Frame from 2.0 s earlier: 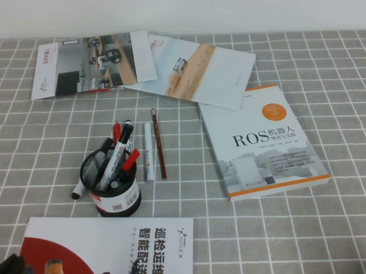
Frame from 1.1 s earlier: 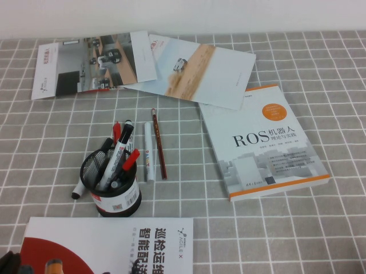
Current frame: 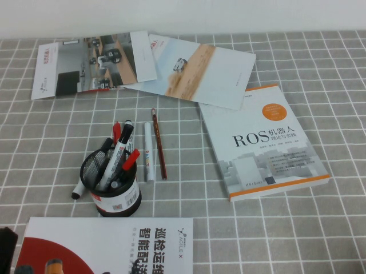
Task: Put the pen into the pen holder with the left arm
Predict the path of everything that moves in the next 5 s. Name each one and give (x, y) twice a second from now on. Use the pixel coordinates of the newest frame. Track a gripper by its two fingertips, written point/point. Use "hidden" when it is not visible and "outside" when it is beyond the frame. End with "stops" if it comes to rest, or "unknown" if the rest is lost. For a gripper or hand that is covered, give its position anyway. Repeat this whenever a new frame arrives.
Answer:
white marker with black cap: (92, 168) (92, 168) (92, 168) (92, 168) (92, 168) (92, 168) (92, 168) (88, 167) (83, 167) (65, 114) (52, 84)
robot's left gripper: (5, 236)/(5, 236) (21, 165)/(21, 165) (34, 131)/(34, 131) (48, 130)/(48, 130) (65, 129)/(74, 130) (69, 135)/(85, 139) (83, 149)/(97, 155) (84, 158)/(98, 164) (86, 162)/(91, 164) (71, 114)/(77, 117) (51, 73)/(59, 75)

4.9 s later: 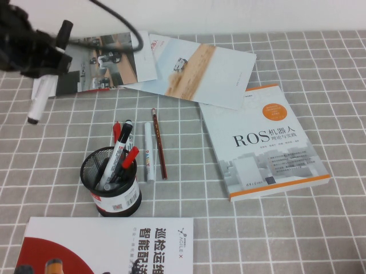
white marker with black cap: (50, 72) (58, 135) (78, 158) (85, 145) (94, 146) (103, 157) (112, 168) (116, 172) stops
robot's left gripper: (52, 64)/(59, 67) (56, 124)/(64, 126) (75, 147)/(83, 150) (76, 139)/(84, 141) (87, 129)/(103, 133) (87, 130)/(103, 133) (53, 156)/(53, 156) (46, 183)/(46, 183) outside outside outside

